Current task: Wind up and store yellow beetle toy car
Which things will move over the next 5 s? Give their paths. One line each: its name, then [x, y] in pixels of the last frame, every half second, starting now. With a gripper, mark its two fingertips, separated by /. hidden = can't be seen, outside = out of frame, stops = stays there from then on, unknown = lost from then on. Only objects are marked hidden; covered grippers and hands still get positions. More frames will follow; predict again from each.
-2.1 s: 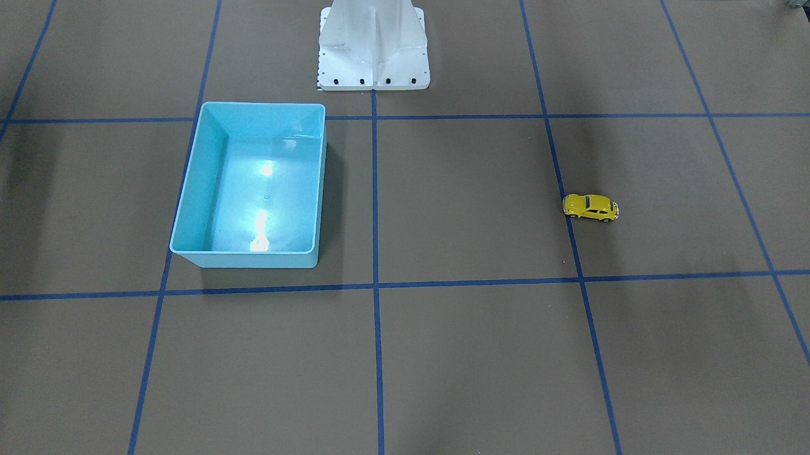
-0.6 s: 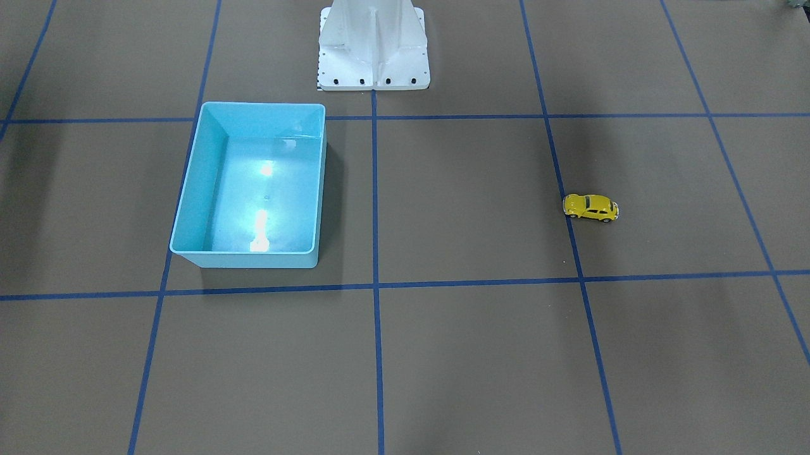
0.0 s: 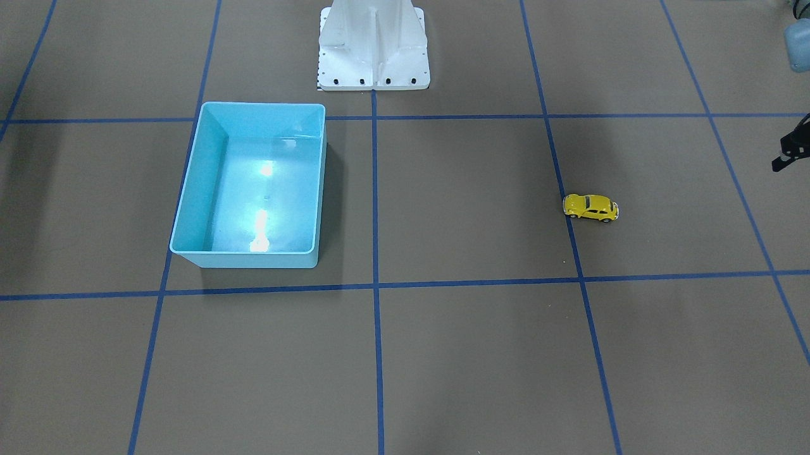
robot's left gripper: [801, 185]/[752, 169] [686, 203]/[642, 174] [577, 204]/[545, 170] [551, 191]/[532, 158] [577, 198]/[570, 163] [583, 198]/[580, 162] [579, 207]/[577, 172] [576, 215]/[574, 180] [573, 216]/[572, 182] [572, 216]/[571, 186] [571, 215]/[571, 190]

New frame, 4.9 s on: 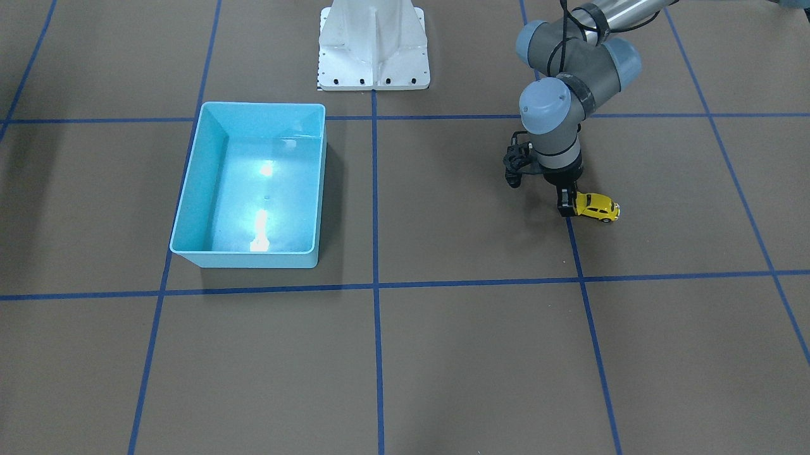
yellow beetle toy car: [592, 206] [592, 206] [590, 207] [578, 204] [568, 204] [560, 205] [559, 206] [558, 207] [562, 211] [567, 212] [574, 210]
robot's left gripper: [571, 216]/[571, 189] [570, 213]/[570, 194] [573, 217]/[572, 198] [566, 217]/[561, 197] [544, 211]/[540, 191] [542, 212]/[540, 192] [541, 214]/[539, 193] [542, 216]/[540, 195] [544, 219]/[542, 198] [549, 221]/[547, 201] [555, 220]/[553, 200]

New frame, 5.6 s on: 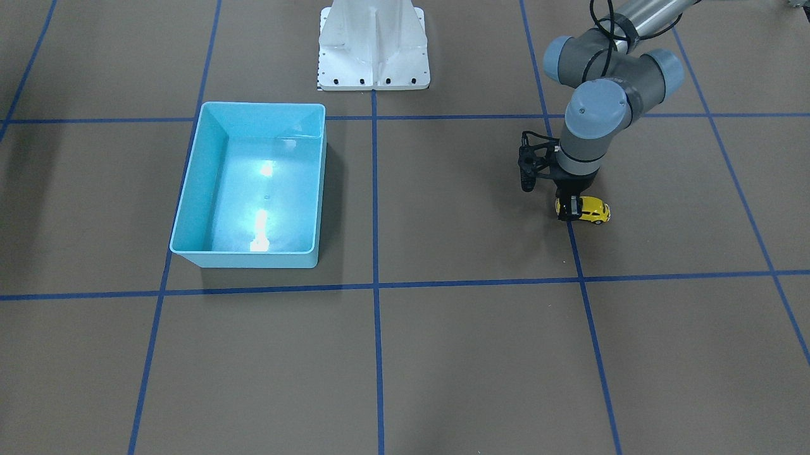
yellow beetle toy car: [582, 209] [589, 207] [596, 206] [605, 204] [611, 203] [615, 202] [621, 202] [628, 201] [634, 200] [615, 196] [536, 184]
robot's left gripper: [561, 218]/[559, 198] [569, 217]/[567, 198] [575, 215]/[573, 196] [583, 213]/[580, 193] [590, 212]/[588, 193] [596, 210]/[594, 191] [602, 210]/[599, 191] [608, 208]/[606, 189] [613, 208]/[611, 189] [614, 211]/[612, 187] [617, 215]/[613, 180]

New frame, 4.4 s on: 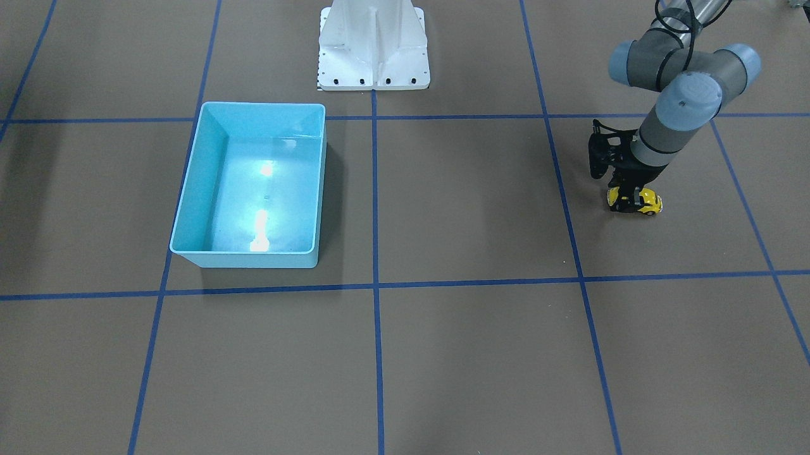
yellow beetle toy car: [635, 200] [556, 187] [477, 174] [398, 162] [370, 157] [353, 154] stops
robot's left gripper: [614, 209]/[612, 189] [617, 215]/[613, 180] [618, 216]/[614, 180] [628, 220]/[623, 184] [664, 229]/[648, 193] [760, 234]/[713, 207] outside/[781, 207] outside outside stops
robot's right gripper: outside outside outside outside outside outside outside [118, 101]/[53, 122] [228, 61]/[174, 93] [281, 61]/[247, 99] [322, 77]/[309, 115]

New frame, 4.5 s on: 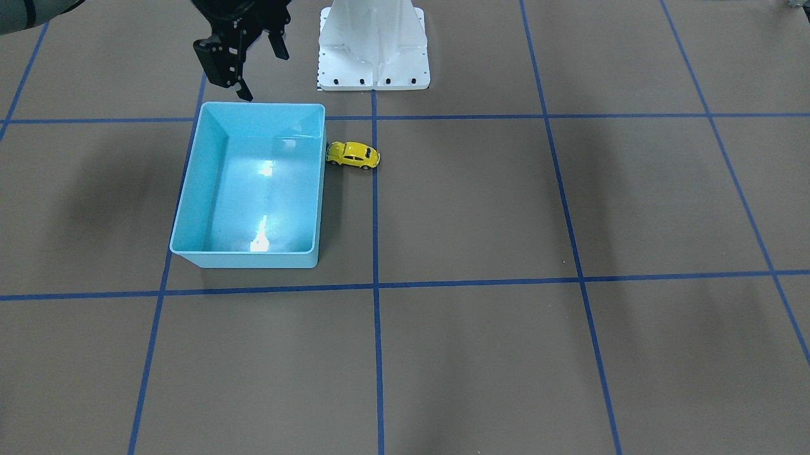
robot's right gripper: [282, 62]/[249, 99] [323, 78]/[310, 116] [352, 89]/[347, 124] [346, 103]/[342, 136] [353, 118]/[350, 150] [359, 130]/[357, 161] [354, 135]/[351, 166] [352, 134]/[349, 165] [352, 134]/[349, 165] [352, 134]/[349, 165] [353, 142]/[351, 161]

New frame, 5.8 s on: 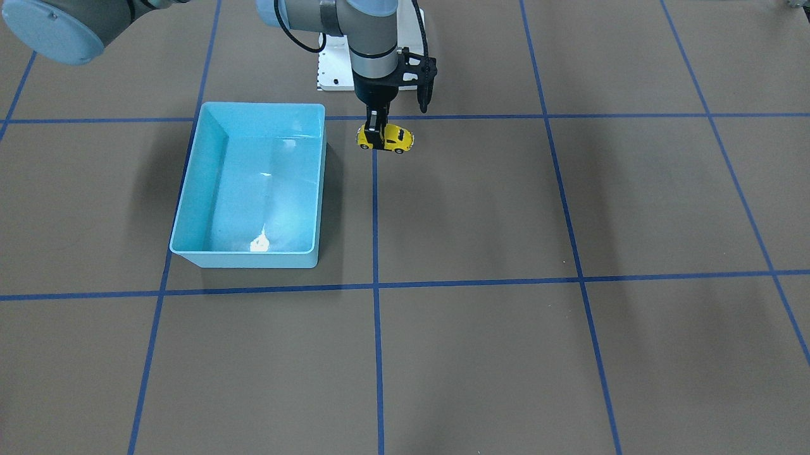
yellow beetle toy car: [385, 138] [346, 137] [281, 156] [268, 173] [267, 181] [266, 186] stops
robot's right gripper: [382, 133]/[379, 150] [343, 125]/[339, 145] [261, 145]/[258, 166] [269, 172]/[268, 190] [261, 178]/[261, 195] [265, 170]/[264, 198] [264, 160]/[261, 196] [238, 150]/[217, 193] [102, 161]/[32, 198] outside outside

